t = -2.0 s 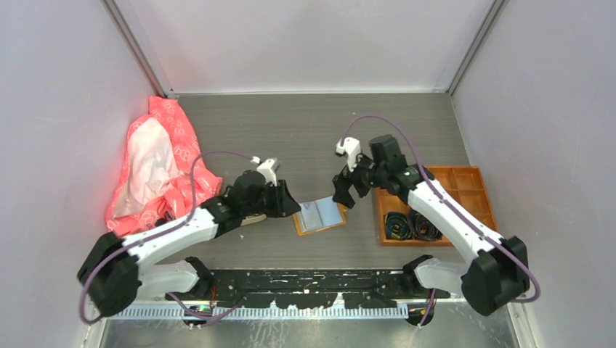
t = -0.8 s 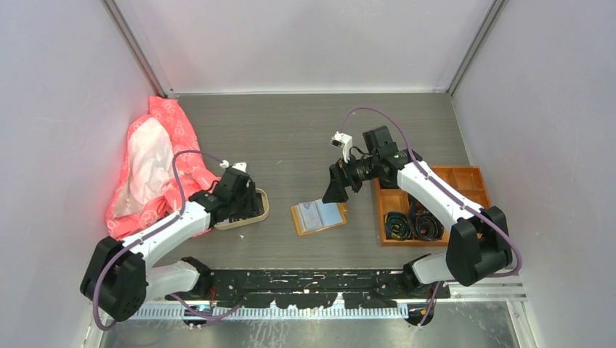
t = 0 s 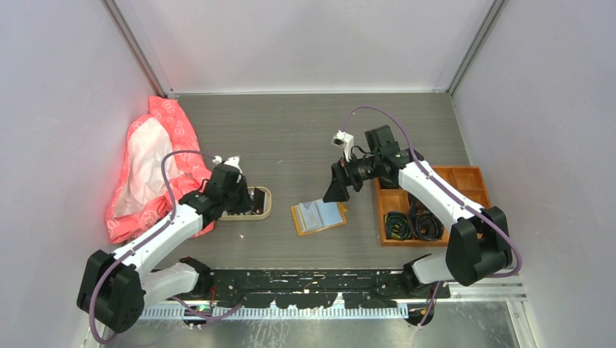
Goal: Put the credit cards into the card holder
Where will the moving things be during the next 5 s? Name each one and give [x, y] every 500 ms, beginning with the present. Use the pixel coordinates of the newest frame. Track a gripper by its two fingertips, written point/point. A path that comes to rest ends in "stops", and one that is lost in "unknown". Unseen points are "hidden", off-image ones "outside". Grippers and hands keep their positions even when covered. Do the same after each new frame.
robot's left gripper: [252, 204]/[253, 204] [256, 206]/[257, 206] [261, 204]/[262, 204] [266, 199]/[268, 198] [268, 199]/[272, 197] [272, 195]/[273, 195] [268, 191]/[268, 191] stops

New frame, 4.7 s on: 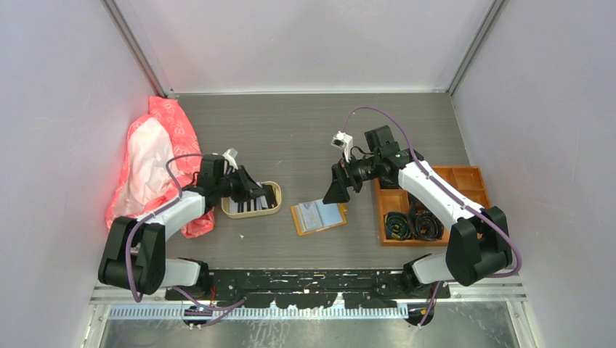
silver credit card: [257, 199] [257, 197] [254, 192] [268, 193] [290, 197] [308, 198] [321, 200] [328, 204] [330, 207] [326, 207] [325, 208]
robot's left gripper: [263, 193]/[265, 192] [262, 193]/[262, 193] [250, 189]/[251, 189] [253, 191]/[253, 191] [304, 199]/[304, 199] [313, 197]/[313, 197] [296, 193]/[303, 198] [299, 217]/[306, 217] [311, 217]/[316, 217] [305, 217]/[309, 217] [301, 217]/[305, 217]
robot's right gripper: [324, 200]/[332, 188] [324, 201]/[332, 188] [324, 201]/[332, 189] [327, 213]/[332, 197] [323, 205]/[326, 193] [320, 197]/[322, 191] [324, 193]/[324, 193] [330, 200]/[330, 200] [332, 200]/[332, 200] [328, 202]/[328, 202] [326, 203]/[326, 203]

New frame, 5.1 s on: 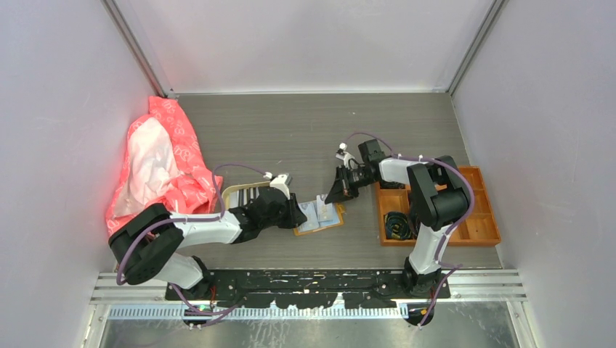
silver credit card: [324, 209] [324, 208] [323, 206] [322, 206] [322, 209] [320, 212] [318, 215] [316, 217] stops
robot's left gripper: [301, 217]/[305, 217] [301, 217]/[305, 217] [300, 217]/[304, 217] [300, 217]/[304, 217] [300, 218]/[304, 218] [300, 217]/[304, 217] [301, 217]/[305, 217] [301, 216]/[306, 216] [288, 220]/[299, 220] [287, 221]/[295, 222] [281, 230]/[288, 230]
robot's right gripper: [326, 202]/[326, 202] [325, 203]/[325, 203] [326, 201]/[326, 201] [324, 200]/[324, 200] [323, 204]/[323, 204] [322, 208]/[322, 208] [320, 212]/[320, 212] [317, 212]/[317, 212] stops

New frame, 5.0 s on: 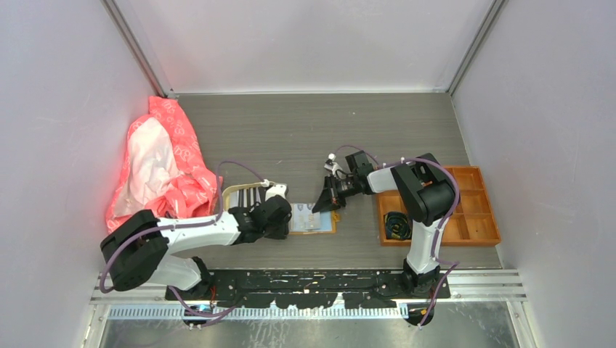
robot's left gripper: [281, 230]/[288, 230] [283, 228]/[289, 229] [284, 226]/[291, 227] [288, 217]/[296, 218] [327, 222]/[332, 223] [324, 221]/[329, 222] [317, 220]/[322, 221] [316, 218]/[321, 219] [290, 221]/[295, 222] [283, 225]/[288, 226] [292, 229]/[296, 230]

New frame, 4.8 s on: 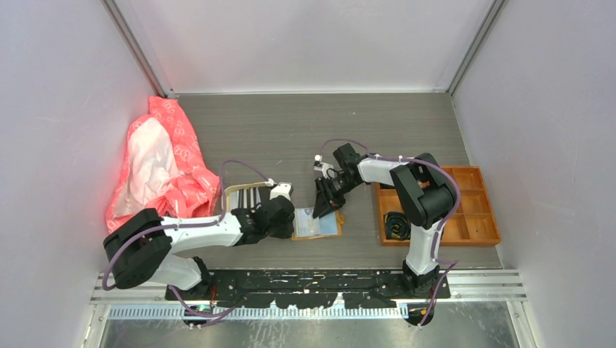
orange card holder with blue sleeves: [317, 223] [319, 223] [321, 222] [323, 222] stops
robot's left gripper: [289, 228]/[293, 228] [294, 229]/[298, 229] [295, 228]/[298, 229] [297, 228]/[300, 229] [301, 227]/[304, 227] stops
robot's right gripper: [313, 217]/[317, 217] [311, 216]/[316, 217] [320, 218]/[325, 216] [323, 221]/[324, 221] [318, 222]/[318, 222] [330, 214]/[330, 214] [327, 220]/[327, 220] [323, 218]/[324, 218] stops

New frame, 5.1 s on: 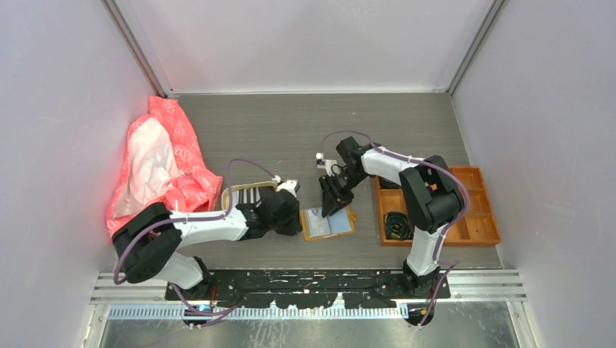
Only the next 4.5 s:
robot's left gripper: [297, 227]/[301, 227] [262, 199]/[278, 198] [231, 200]/[251, 193] [235, 200]/[254, 194] [248, 201]/[257, 197] [255, 202]/[264, 196] [260, 202]/[268, 196] [258, 200]/[265, 194] [253, 204]/[260, 199] [250, 206]/[255, 202]
robot's right gripper: [323, 216]/[329, 214] [326, 202]/[331, 198] [319, 191]/[324, 185] [321, 194]/[326, 189] stops

